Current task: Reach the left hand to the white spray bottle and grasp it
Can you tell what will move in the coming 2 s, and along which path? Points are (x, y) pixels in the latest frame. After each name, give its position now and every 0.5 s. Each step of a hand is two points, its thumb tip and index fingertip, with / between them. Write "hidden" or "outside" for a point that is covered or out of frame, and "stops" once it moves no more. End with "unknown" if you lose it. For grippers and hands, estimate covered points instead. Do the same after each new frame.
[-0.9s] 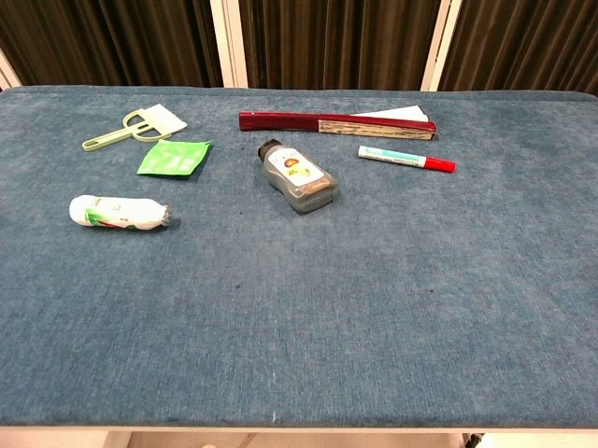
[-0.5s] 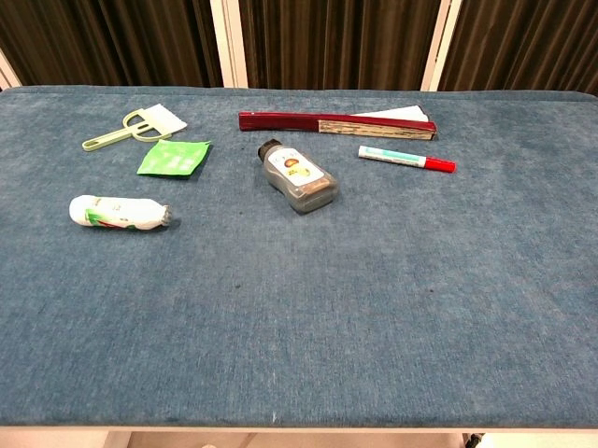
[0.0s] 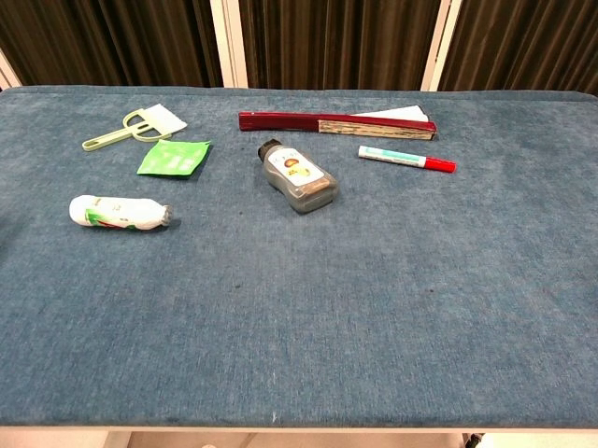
black and white robot hand: outside (48, 225)/(86, 150) (94, 228)/(126, 181) (105, 228)/(130, 193) (107, 220)/(124, 194)

